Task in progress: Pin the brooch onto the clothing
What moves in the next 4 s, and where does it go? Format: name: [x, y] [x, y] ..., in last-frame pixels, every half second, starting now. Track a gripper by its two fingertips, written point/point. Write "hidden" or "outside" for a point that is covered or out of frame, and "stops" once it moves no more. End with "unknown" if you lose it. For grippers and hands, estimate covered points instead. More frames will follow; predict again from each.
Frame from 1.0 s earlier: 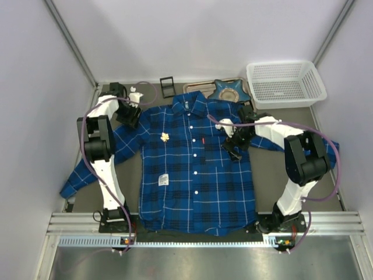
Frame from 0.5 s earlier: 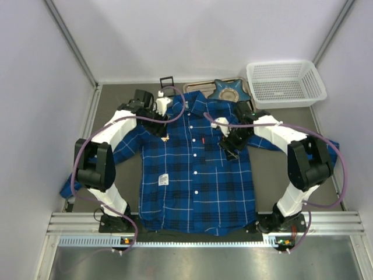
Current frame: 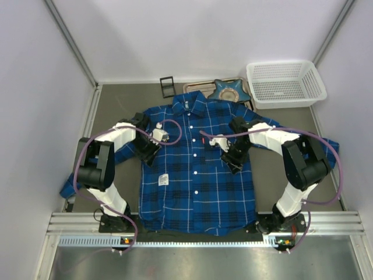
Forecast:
robot's left gripper: [146, 163]/[151, 167] [151, 141]/[160, 147] [158, 130]/[173, 140] [154, 129]/[169, 138] [157, 120]/[171, 129] [150, 105]/[159, 110] [160, 107]/[161, 108] [152, 100]/[165, 106] [127, 103]/[146, 106]
robot's right gripper: [234, 173]/[236, 167] [234, 174]/[236, 167] [235, 176]/[238, 169] [237, 177]/[239, 169] [233, 174]/[235, 167] [230, 174]/[232, 167] [231, 177]/[234, 171] [227, 172]/[232, 161] [239, 125]/[254, 113]

